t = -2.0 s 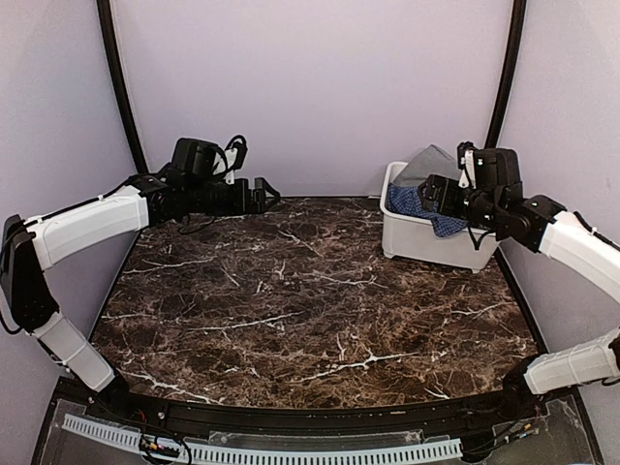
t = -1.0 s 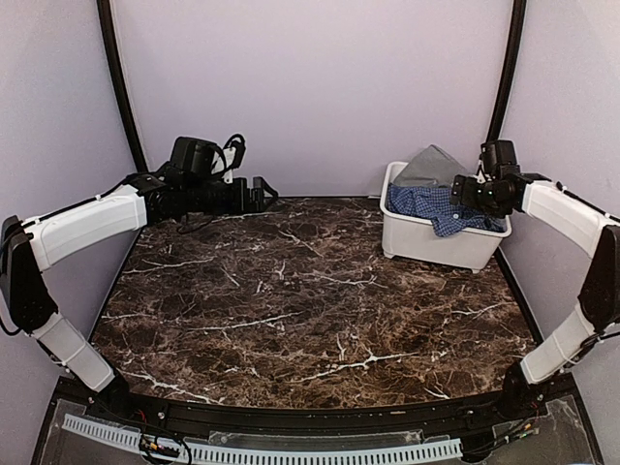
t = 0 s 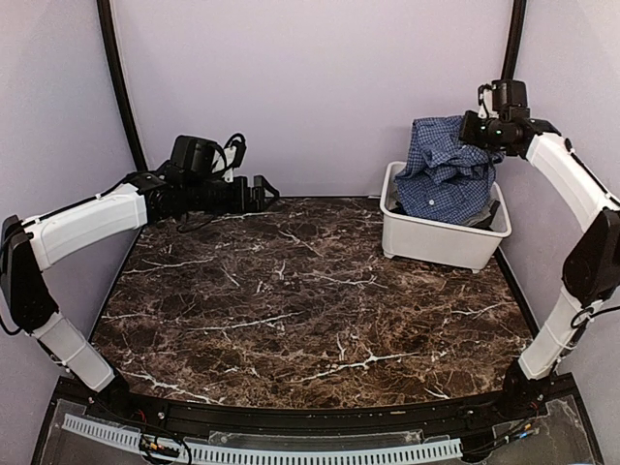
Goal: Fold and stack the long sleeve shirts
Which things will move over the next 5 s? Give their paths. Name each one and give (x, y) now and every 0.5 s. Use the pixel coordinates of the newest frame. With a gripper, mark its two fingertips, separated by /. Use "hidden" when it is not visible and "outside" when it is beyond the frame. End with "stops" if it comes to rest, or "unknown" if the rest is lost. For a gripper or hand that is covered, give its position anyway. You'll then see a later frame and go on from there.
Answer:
blue checked long sleeve shirt: (446, 172) (390, 119) (313, 192) (327, 283) (327, 286) (327, 286) (327, 286) (327, 286) (327, 286) (323, 283) (318, 278)
white plastic bin: (443, 223) (443, 223) (443, 223) (443, 223) (443, 223) (452, 221) (457, 219) stops
robot's left gripper: (248, 202)/(279, 196) (240, 184)/(272, 178) (207, 162)/(242, 152) (228, 185)/(261, 177) (249, 207)/(279, 199) (248, 233)/(278, 226) (205, 279)/(234, 266) (217, 288)/(241, 276) (247, 288)/(272, 285) (265, 287)/(287, 290) (279, 260)/(302, 266)
robot's right gripper: (459, 130)/(460, 130) (399, 56)/(400, 57) (338, 146)/(349, 145) (349, 209)/(379, 208) (330, 206)/(361, 208) (354, 207)/(386, 211) (341, 245)/(375, 236) (347, 299)/(377, 281) (392, 353)/(413, 342) (358, 307)/(358, 307) (307, 238)/(307, 237)

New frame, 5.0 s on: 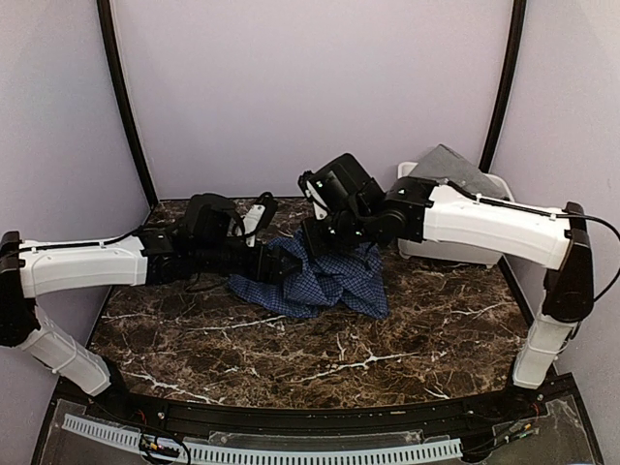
blue checked long sleeve shirt: (318, 278) (316, 269) (313, 265) (304, 259) (296, 254) (292, 238) (286, 160) (293, 203) (295, 249) (297, 295) (298, 318)
robot's left gripper: (279, 260)/(302, 266) (279, 241)/(308, 247) (284, 228)/(307, 231) (284, 210)/(285, 210) (271, 195)/(272, 195) (269, 191)/(269, 191) (208, 76)/(209, 76) (204, 31)/(204, 31) (244, 208)/(256, 205) (210, 246)/(233, 237) (198, 323)/(220, 316)
robot's right gripper: (307, 238)/(307, 237) (312, 218)/(312, 218) (309, 205)/(309, 205) (310, 233)/(339, 223) (341, 282)/(371, 270) (341, 261)/(341, 260) (360, 83)/(360, 83) (357, 43)/(357, 43) (340, 215)/(352, 212) (330, 216)/(354, 210) (314, 286)/(335, 276)

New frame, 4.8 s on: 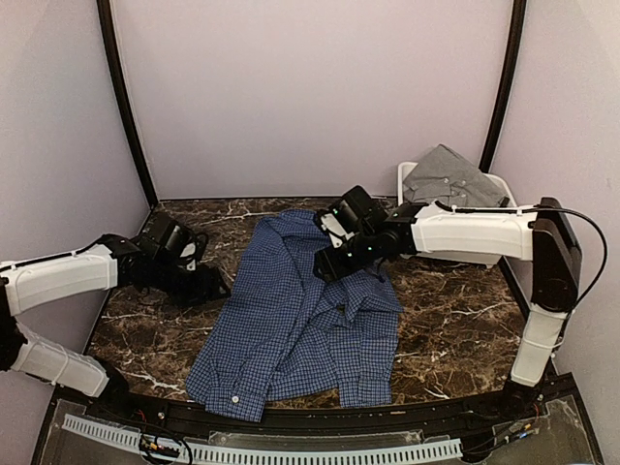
blue checked long sleeve shirt: (298, 318) (298, 318) (298, 318) (298, 317) (292, 310) (287, 304) (277, 298) (275, 292) stops
robot's left gripper: (205, 300)/(229, 292) (198, 353)/(216, 348) (206, 366)/(222, 363) (219, 354)/(220, 353) (182, 252)/(183, 252) (138, 178)/(139, 177) (137, 163)/(138, 163) (140, 158)/(140, 157) (153, 187)/(171, 175) (201, 220)/(226, 206) (214, 274)/(238, 258)
robot's right gripper: (315, 272)/(337, 263) (313, 289)/(333, 280) (313, 295)/(333, 286) (313, 294)/(333, 285) (317, 289)/(337, 280) (325, 284)/(345, 276) (325, 279)/(345, 273) (327, 262)/(346, 258) (323, 241)/(345, 235) (316, 276)/(331, 272) (334, 279)/(345, 277)

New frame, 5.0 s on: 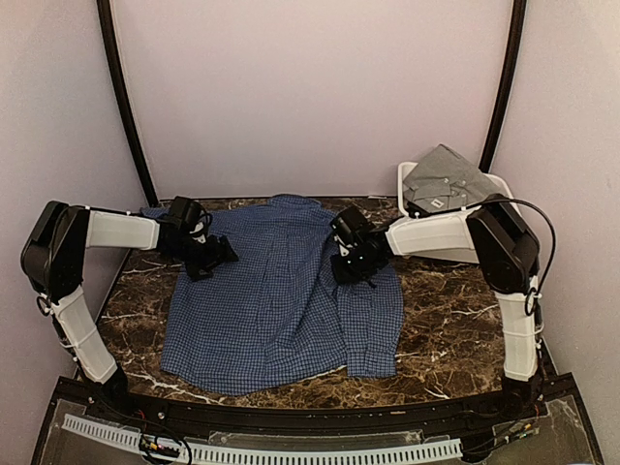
robot's left gripper: (214, 274)/(238, 259) (201, 271)/(224, 254) (192, 260)/(213, 243) (192, 260)/(213, 244) (191, 260)/(213, 244) (191, 261)/(213, 245) (192, 262)/(215, 246) (192, 262)/(215, 247) (190, 263)/(214, 249) (200, 258)/(226, 245) (187, 316)/(216, 305)
robot's right gripper: (337, 277)/(348, 275) (365, 263)/(378, 260) (370, 280)/(397, 272) (365, 325)/(382, 317) (401, 317)/(415, 314) (396, 311)/(424, 305) (389, 347)/(411, 341) (420, 333)/(420, 333) (441, 295)/(453, 296) (377, 321)/(399, 312) (353, 346)/(373, 331)

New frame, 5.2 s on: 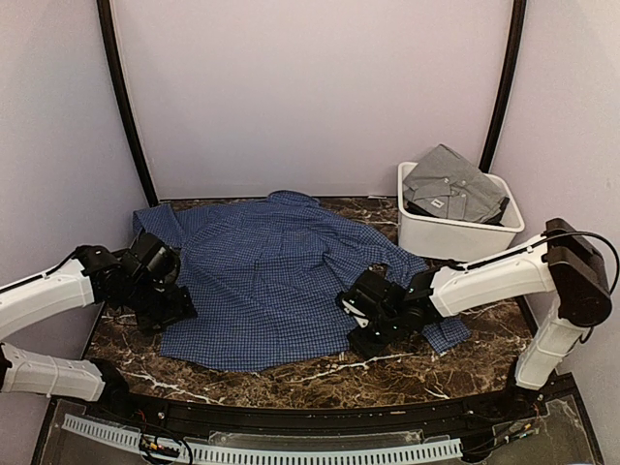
blue checked long sleeve shirt: (282, 282) (282, 282) (283, 280) (283, 276) (283, 282) (282, 281) (281, 279) (280, 272) (283, 266) stops
robot's left gripper: (167, 329)/(197, 315) (164, 358)/(187, 345) (174, 329)/(175, 329) (165, 310)/(165, 310) (150, 283)/(150, 283) (150, 281)/(150, 281) (151, 282)/(151, 282) (146, 277)/(146, 277) (147, 257)/(147, 257) (172, 250)/(172, 250) (173, 247)/(173, 247)
robot's right gripper: (352, 350)/(368, 337) (344, 333)/(347, 331) (344, 346)/(359, 332) (348, 347)/(352, 343) (322, 333)/(329, 325) (335, 383)/(349, 362) (339, 364)/(339, 364) (319, 337)/(319, 337) (315, 298)/(316, 298) (326, 288)/(346, 278) (292, 313)/(313, 288)

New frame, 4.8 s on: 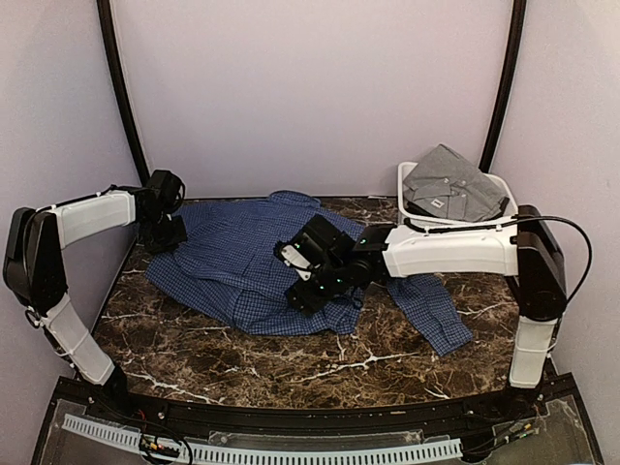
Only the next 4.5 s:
blue checked long sleeve shirt: (284, 265) (284, 265) (283, 267) (280, 290) (276, 298) stops
robot's left gripper: (173, 247)/(173, 247) (173, 248)/(173, 248) (161, 253)/(162, 252) (128, 274)/(151, 262) (190, 268)/(216, 257) (231, 272)/(256, 262) (236, 269)/(260, 260) (239, 268)/(263, 259) (243, 266)/(266, 258) (247, 265)/(270, 256)
robot's right gripper: (291, 304)/(314, 282) (294, 312)/(308, 290) (293, 306)/(293, 306) (285, 376)/(296, 358) (326, 275)/(344, 271) (370, 237)/(390, 238) (388, 230)/(402, 231) (379, 223)/(401, 222) (414, 266)/(436, 269) (423, 290)/(442, 295)

